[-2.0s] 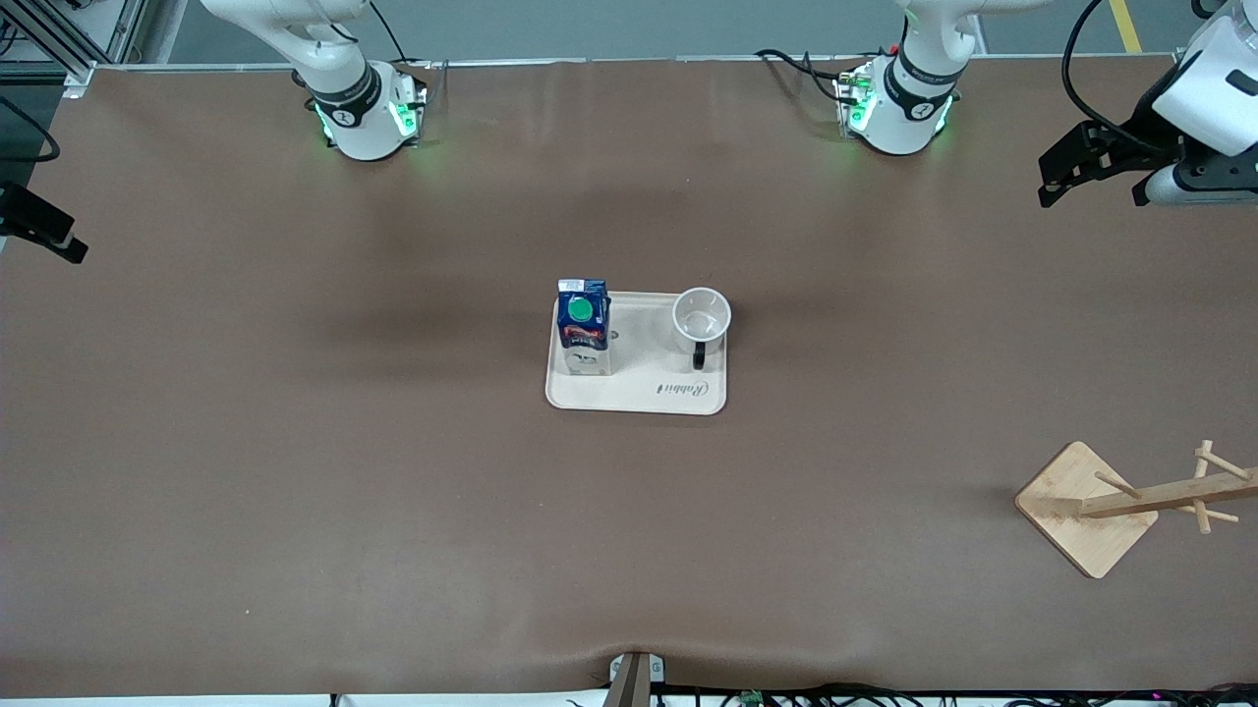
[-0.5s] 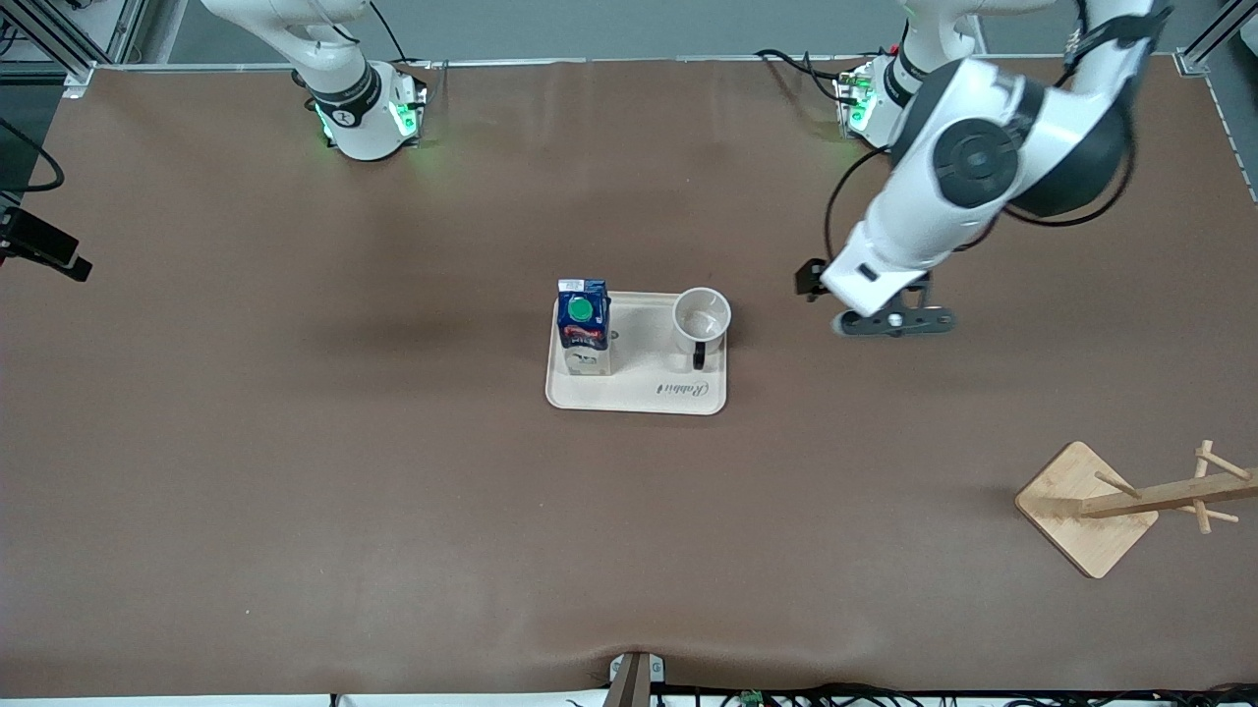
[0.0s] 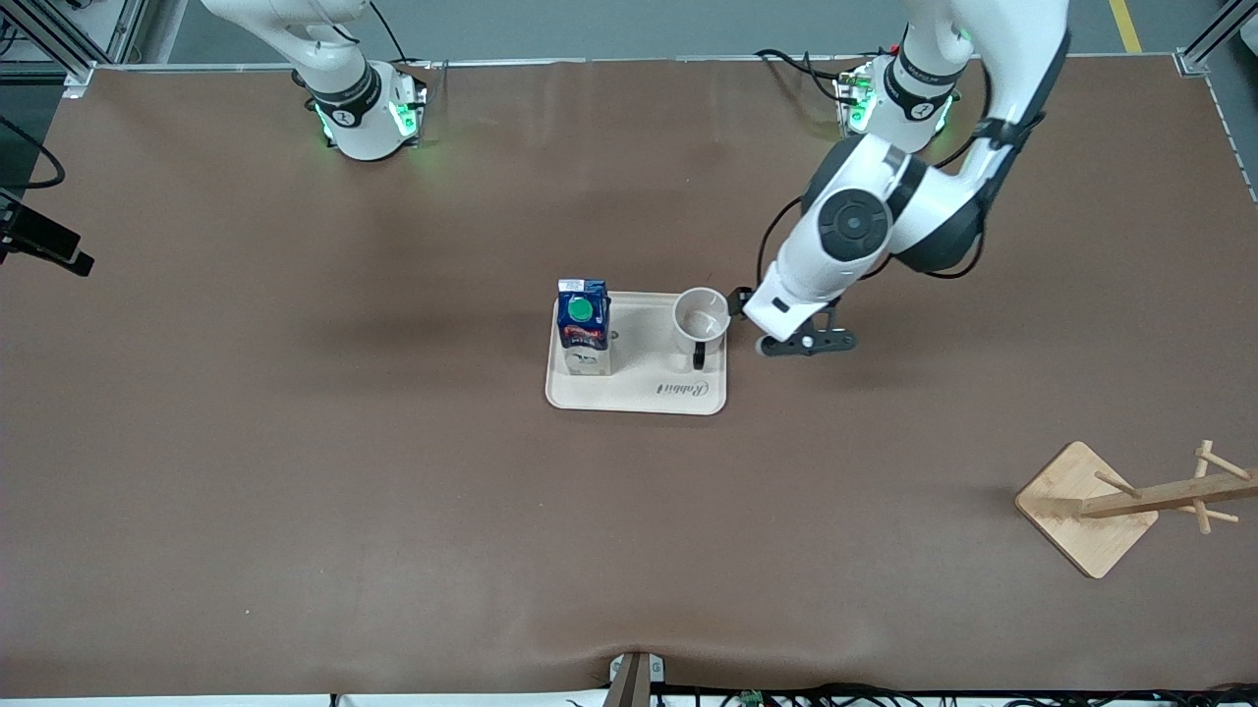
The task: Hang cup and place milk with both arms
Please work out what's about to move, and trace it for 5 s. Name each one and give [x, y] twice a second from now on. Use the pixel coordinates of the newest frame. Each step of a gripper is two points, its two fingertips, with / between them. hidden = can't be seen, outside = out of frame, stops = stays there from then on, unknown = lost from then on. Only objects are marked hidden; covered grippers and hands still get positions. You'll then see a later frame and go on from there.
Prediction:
white smiley mug: [702, 322] [702, 322] [702, 322] [697, 328] [694, 343] [769, 372] [886, 408] [986, 413] [1081, 412] [1124, 407] [1154, 401]
robot's left gripper: [743, 313]/[799, 308] [705, 314]/[747, 310] [708, 316]/[729, 314] [713, 324]/[722, 324] [711, 337]/[715, 337] [772, 365]/[776, 365] [912, 402]/[917, 402] [1036, 420]/[1041, 420] [1124, 411]/[1129, 412] [1167, 405]/[1173, 405] [1196, 399]/[1201, 400]
robot's right gripper: [6, 258]/[86, 268] [2, 254]/[82, 265] [3, 254]/[83, 265] [7, 257]/[86, 267] [11, 257]/[90, 268] [70, 282]/[147, 287] [178, 330]/[245, 328] [372, 318]/[435, 323] [513, 307]/[573, 312] [554, 311]/[611, 316] [558, 317]/[601, 325]

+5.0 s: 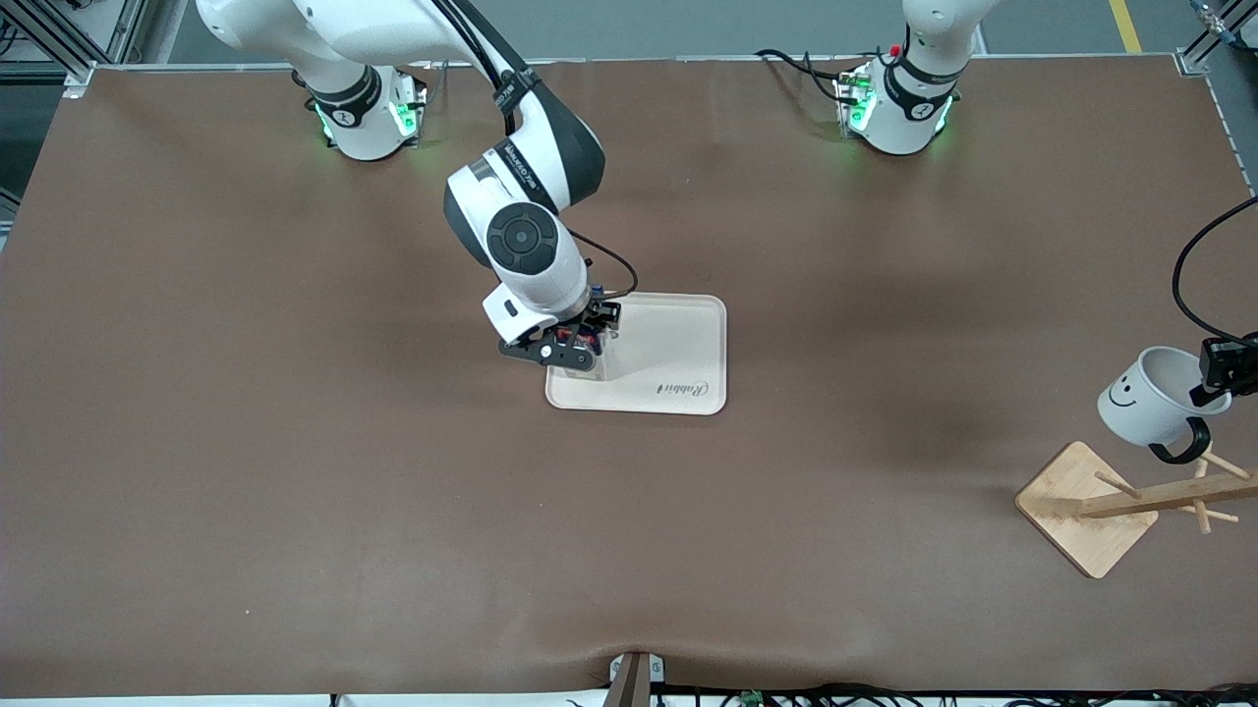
white smiley mug: [1154, 401] [1165, 405] [1171, 410] [1179, 415] [1177, 441] [1172, 478] [1175, 457] [1175, 461] [1175, 464] stops
blue and white milk carton: [580, 330] [511, 337] [334, 360] [243, 355] [249, 353] stops
robot's left gripper: [1196, 399]/[1201, 400] [1211, 407]/[1216, 408] [1217, 411]/[1222, 412] [1222, 411]/[1227, 413] [1212, 405]/[1256, 416] [1165, 370]/[1236, 380] [1121, 319]/[1204, 324] [1126, 291]/[1213, 298] [1098, 268]/[1186, 272] [1065, 242]/[1156, 248] [1037, 221]/[1126, 226]
robot's right gripper: [558, 317]/[601, 325] [485, 322]/[527, 336] [284, 355]/[327, 363] [200, 348]/[238, 356] [211, 344]/[248, 350] [192, 351]/[244, 359] [159, 376]/[218, 383] [110, 418]/[179, 422] [56, 425]/[141, 425] [59, 276]/[140, 279] [66, 257]/[143, 262]

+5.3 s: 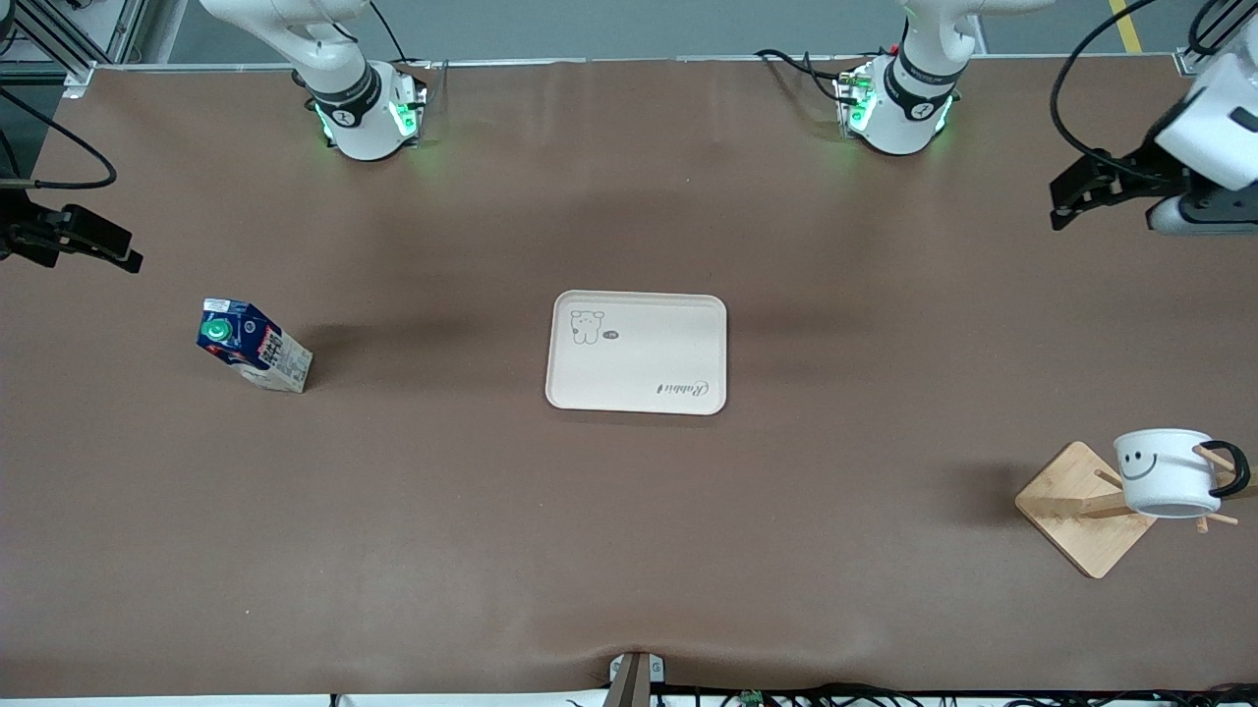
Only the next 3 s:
robot's left gripper: [1058, 223]/[1144, 223] [1055, 221]/[1140, 221] [1046, 221]/[1132, 221] stops

